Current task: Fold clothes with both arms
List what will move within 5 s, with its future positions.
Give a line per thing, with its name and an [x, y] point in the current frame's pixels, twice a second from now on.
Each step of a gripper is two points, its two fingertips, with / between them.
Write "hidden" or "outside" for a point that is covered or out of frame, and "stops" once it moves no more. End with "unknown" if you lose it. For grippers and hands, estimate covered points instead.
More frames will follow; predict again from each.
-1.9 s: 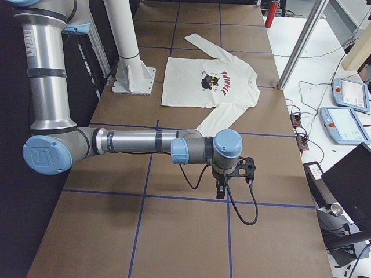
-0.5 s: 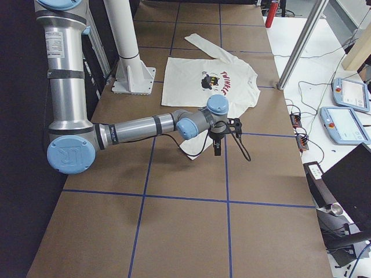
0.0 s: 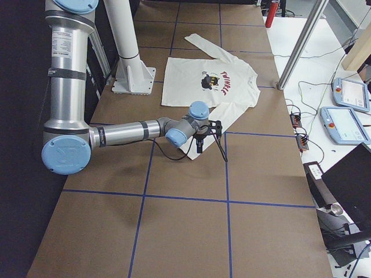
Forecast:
robot's right gripper: [200, 136]/[200, 151] [192, 142]/[192, 157] [188, 145]/[188, 159] [186, 146]/[187, 159] [186, 150]/[187, 155] [188, 150]/[188, 151] [198, 133]/[198, 134] [227, 97]/[227, 97] [249, 58]/[249, 58] [242, 47]/[242, 47] [235, 39]/[235, 40]

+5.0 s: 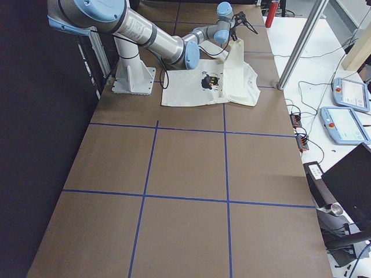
robot's left gripper: outside outside outside [221, 4]/[220, 9] [206, 18]/[208, 22] [190, 31]/[194, 35] [189, 32]/[193, 36] [189, 33]/[193, 38] stops
robot's right gripper: [234, 39]/[235, 39] [231, 39]/[231, 39] [226, 37]/[229, 43] [228, 39]/[230, 48] [237, 68]/[240, 78] [239, 96]/[243, 108] stops

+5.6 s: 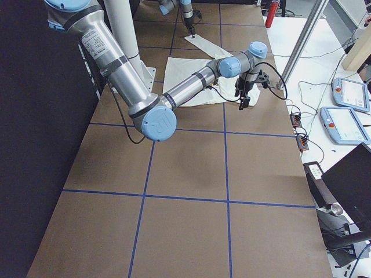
robot's left gripper: [190, 34]/[193, 38] [189, 34]/[193, 39] [190, 36]/[192, 38] [191, 38]/[191, 38] [195, 39]/[196, 39] [214, 38]/[214, 38] [230, 42]/[230, 42] [233, 69]/[233, 69] [231, 89]/[231, 89] [226, 85]/[229, 87] [217, 70]/[219, 74]
robot's right gripper: [236, 97]/[240, 109] [236, 97]/[240, 109] [236, 96]/[241, 109] [236, 96]/[241, 109] [231, 104]/[234, 117] [220, 118]/[223, 132] [217, 125]/[219, 139] [217, 125]/[220, 139] [218, 125]/[221, 138] [220, 122]/[222, 135] [215, 111]/[216, 124]

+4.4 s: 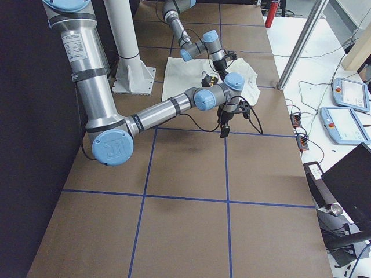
robot's left gripper: [227, 87]/[230, 89] [221, 76]/[223, 79] [206, 53]/[206, 58] [199, 40]/[197, 45] [198, 39]/[197, 44] [198, 38]/[196, 42] [198, 38]/[196, 43] [197, 39]/[195, 44] [178, 51]/[179, 56] [171, 52]/[173, 58] [169, 54]/[171, 60]
robot's right gripper: [219, 123]/[222, 137] [218, 114]/[219, 128] [205, 99]/[204, 112] [178, 91]/[175, 102] [168, 96]/[166, 107] [166, 99]/[164, 108] [164, 103]/[164, 104] [165, 100]/[165, 100] [166, 96]/[165, 96] stops

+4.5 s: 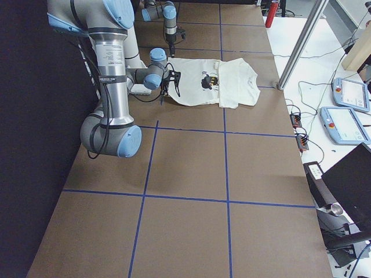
cream long-sleeved shirt: [212, 82] [212, 82] [212, 82] [212, 82] [211, 81] [210, 80] [203, 81] [198, 81] [203, 82] [207, 83] [209, 83]
robot's left gripper: [171, 52]/[173, 58] [169, 54]/[171, 60] [169, 56]/[170, 61] [169, 57]/[170, 61] [170, 59]/[170, 60] [168, 54]/[168, 54] [157, 50]/[157, 50] [150, 47]/[150, 48] [168, 44]/[168, 45] [192, 47]/[192, 47] [203, 46]/[203, 46]
robot's right gripper: [167, 95]/[167, 95] [167, 95]/[167, 95] [168, 94]/[168, 95] [168, 94]/[168, 95] [168, 95]/[168, 95] [166, 93]/[166, 93] [153, 90]/[153, 91] [148, 86]/[147, 86] [174, 83]/[174, 83] [202, 90]/[202, 90] [215, 94]/[215, 94]

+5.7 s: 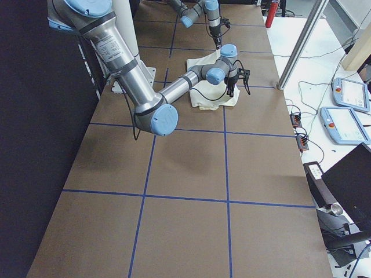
cream long-sleeved shirt: [213, 83] [213, 84] [213, 85] [213, 85] [213, 85] [212, 85] [209, 87] [206, 90] [199, 93] [187, 97] [180, 100]
robot's left gripper: [218, 50]/[218, 50] [221, 53]/[221, 53] [221, 52]/[222, 54] [221, 46]/[225, 51] [220, 44]/[224, 49] [220, 43]/[224, 48] [220, 43]/[224, 47] [219, 43]/[223, 48] [219, 43]/[223, 48] [217, 45]/[220, 49] [203, 55]/[206, 60]
robot's right gripper: [232, 96]/[232, 96] [234, 94]/[234, 95] [234, 95]/[233, 97] [229, 91]/[227, 101] [206, 93]/[203, 104] [199, 99]/[197, 109] [198, 103]/[197, 106] [194, 105]/[194, 105] [171, 110]/[171, 110] [146, 104]/[145, 104] [157, 85]/[154, 94]

